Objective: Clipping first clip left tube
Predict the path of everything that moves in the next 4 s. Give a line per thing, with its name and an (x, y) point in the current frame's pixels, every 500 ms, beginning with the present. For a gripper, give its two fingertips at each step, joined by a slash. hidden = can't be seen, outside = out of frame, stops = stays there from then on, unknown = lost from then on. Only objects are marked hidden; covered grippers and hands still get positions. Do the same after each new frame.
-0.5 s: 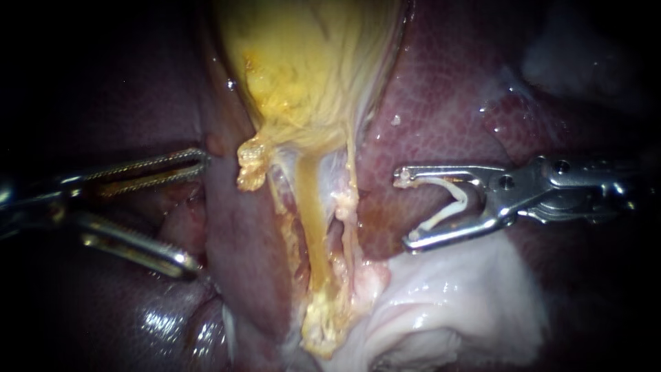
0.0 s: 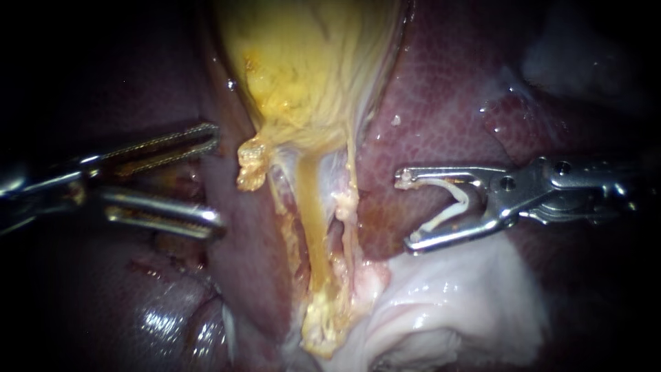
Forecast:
white surgical clip: (445, 207) (440, 211) (436, 216) (375, 246) (342, 258) (330, 276) (317, 291) (311, 300) (309, 306)
yellow gallbladder with duct: (308, 88) (308, 87) (309, 87) (297, 87) (292, 88) (298, 87) (304, 87) stops
left gripper: (218, 132)/(222, 224) (245, 143)/(249, 194) (273, 154)/(276, 163) (241, 153)/(244, 163) (230, 157)/(233, 167) (247, 150)/(249, 160) (263, 147)/(265, 156) (269, 145)/(271, 154) (268, 142)/(271, 152)
right gripper: (397, 178)/(407, 247) (392, 182)/(402, 252) (387, 187)/(398, 257) (334, 219)/(339, 284) (311, 229)/(307, 291) (305, 249)/(299, 311) (288, 267)/(285, 325) (273, 283)/(281, 334) (264, 295)/(283, 339)

